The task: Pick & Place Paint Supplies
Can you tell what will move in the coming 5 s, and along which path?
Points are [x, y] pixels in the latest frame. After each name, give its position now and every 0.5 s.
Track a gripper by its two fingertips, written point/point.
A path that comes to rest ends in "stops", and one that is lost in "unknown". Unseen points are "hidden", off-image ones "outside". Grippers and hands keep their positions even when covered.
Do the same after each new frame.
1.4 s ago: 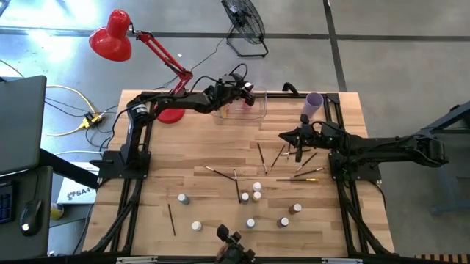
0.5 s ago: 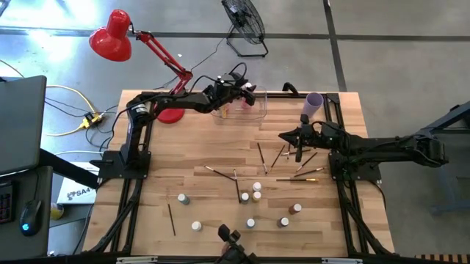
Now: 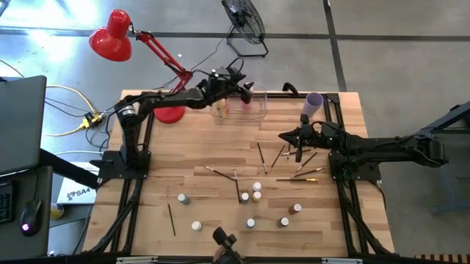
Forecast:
robot's left gripper: [246, 76]/[254, 83] [240, 84]/[245, 91] [230, 83]/[234, 87] [232, 86]/[235, 90] [236, 97]/[239, 102] [222, 84]/[227, 87] [222, 82]/[230, 88] [225, 80]/[231, 86] [218, 82]/[225, 88] stops

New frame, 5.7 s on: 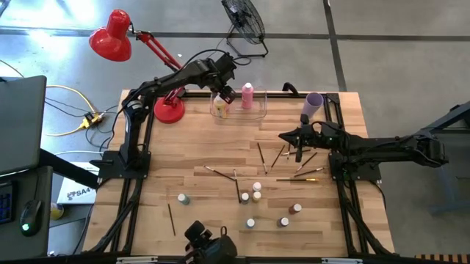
light pink paint bottle: [223, 102] [224, 101] [224, 101] [227, 100] [231, 99] [234, 98] stops
robot's left gripper: [219, 87]/[226, 92] [222, 86]/[226, 90] [222, 86]/[226, 90] [227, 84]/[231, 88] [233, 83]/[237, 87] [235, 84]/[239, 87] stops

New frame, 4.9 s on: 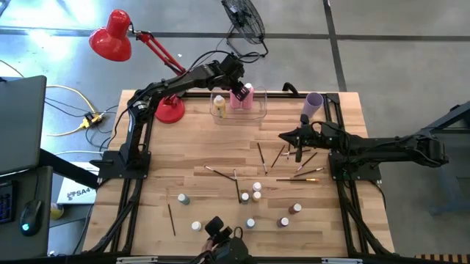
robot's left gripper: [236, 82]/[241, 86] [237, 83]/[241, 87] [237, 83]/[244, 90] [236, 82]/[244, 90] [236, 81]/[243, 89] [235, 82]/[242, 90] [235, 85]/[242, 93] [238, 80]/[245, 89] [242, 82]/[247, 93] [246, 95]/[249, 107] [230, 98]/[235, 110]

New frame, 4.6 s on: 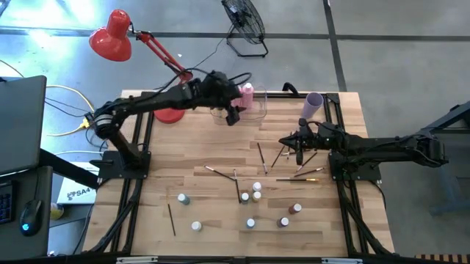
robot's left gripper: [241, 98]/[245, 109] [227, 101]/[231, 114] [214, 108]/[219, 119] [214, 115]/[219, 125] [213, 116]/[219, 126] [215, 118]/[220, 128] [218, 124]/[218, 124] [215, 116]/[215, 116] [214, 112]/[214, 112] stops

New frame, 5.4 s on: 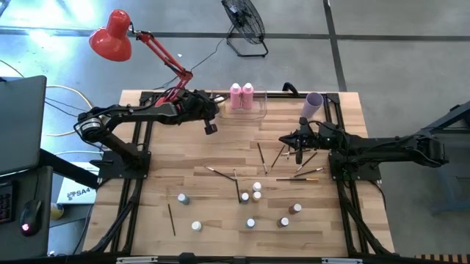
yellow paint bottle: [220, 106] [221, 105] [222, 103] [222, 101] [223, 100] stops
robot's left gripper: [219, 111]/[219, 111] [220, 110]/[220, 110] [222, 108]/[222, 108] [223, 104]/[223, 104] [225, 104]/[225, 104] [222, 104]/[222, 104] [218, 100]/[218, 100] stops

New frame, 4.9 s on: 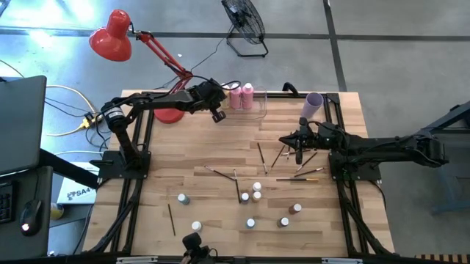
robot's left gripper: [219, 101]/[219, 102] [219, 102]/[219, 102] [219, 103]/[219, 103] [219, 103]/[219, 103] [223, 101]/[223, 101] [221, 100]/[221, 100] [218, 95]/[218, 95] [221, 95]/[221, 95] [219, 99]/[219, 99] [234, 116]/[234, 116] [226, 126]/[226, 126]

